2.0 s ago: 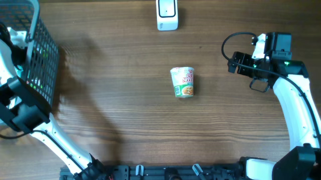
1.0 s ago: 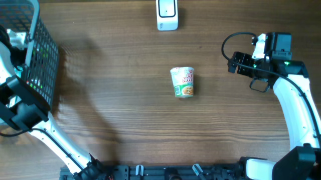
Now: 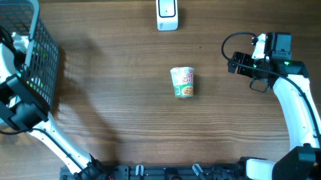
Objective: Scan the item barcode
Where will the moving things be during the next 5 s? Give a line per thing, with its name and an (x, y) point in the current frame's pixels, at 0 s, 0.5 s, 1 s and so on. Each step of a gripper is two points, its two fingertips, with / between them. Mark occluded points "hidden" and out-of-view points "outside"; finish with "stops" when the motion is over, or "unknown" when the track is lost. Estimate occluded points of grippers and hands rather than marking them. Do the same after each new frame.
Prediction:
green and teal packet: (29, 69) (16, 55) (3, 28) (94, 50) (148, 77) (156, 82) stops
robot's left gripper: (25, 66)/(44, 66) (21, 56)/(26, 56) outside (97, 41)/(102, 40) (151, 75)/(159, 74) (134, 52)/(159, 50) outside/(26, 7) outside/(10, 70) (7, 102)/(29, 86) (11, 108)/(30, 94) (16, 104)/(29, 94)

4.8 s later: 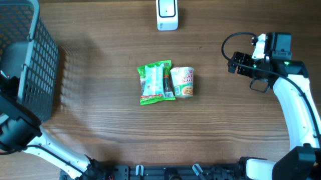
small green and white box: hidden hidden (9, 84) hidden (119, 78) (119, 78) (119, 78) hidden hidden hidden hidden
robot's left gripper: (15, 106)/(30, 94) (17, 96)/(21, 93) outside (18, 32)/(24, 28) (125, 67)/(132, 66) (117, 74)/(139, 65) (117, 89)/(131, 71) (118, 88)/(127, 76) (117, 87)/(130, 71) (121, 82)/(128, 74) (119, 86)/(132, 75)

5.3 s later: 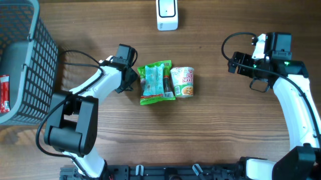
small green and white box: hidden (120, 79) (122, 78) (123, 77) (124, 75) stops
robot's left gripper: (122, 84)/(129, 78) (123, 83)/(128, 78) (132, 82)/(138, 76) (127, 70)/(128, 69) (122, 78)/(122, 78) (121, 75)/(121, 75) (121, 75)/(121, 75) (118, 85)/(118, 85) (104, 60)/(109, 57) outside outside/(10, 70)

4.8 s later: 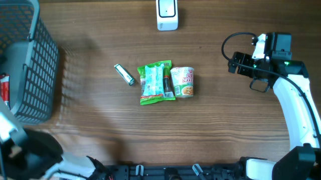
red stick sachet: (5, 93) (5, 93) (5, 93) (10, 91) (12, 89) (14, 84) (1, 50) (73, 59) (112, 81) (114, 84) (114, 84)
robot's left gripper: outside outside/(19, 80) outside/(21, 88) (11, 94)/(23, 85) (17, 88)/(18, 86) (22, 82)/(22, 82) outside (98, 64)/(98, 64) (107, 86)/(116, 82) (108, 77)/(108, 77) (87, 58)/(103, 50)

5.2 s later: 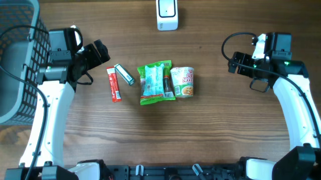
robot's right gripper: (229, 63)/(253, 69) (229, 63)/(253, 69) (223, 65)/(241, 74) (197, 64)/(221, 64) (180, 71)/(202, 71) (177, 74)/(197, 74) (175, 78)/(194, 78) (175, 78)/(194, 78) (175, 79)/(195, 78) (177, 81)/(195, 81) (179, 77)/(193, 78)

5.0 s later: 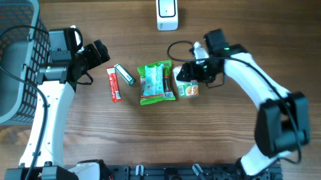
instant noodle cup: (186, 82) (183, 80) (183, 79) (187, 65) (197, 26) hidden (168, 1) (169, 2) (171, 1) (178, 4) (207, 19)
robot's right gripper: (179, 77)/(193, 78) (178, 76)/(185, 79) (178, 76)/(185, 78) (181, 61)/(193, 63) (175, 8)/(197, 3) (151, 2)/outside outside (157, 2)/outside (161, 0)/outside outside (175, 4)/outside

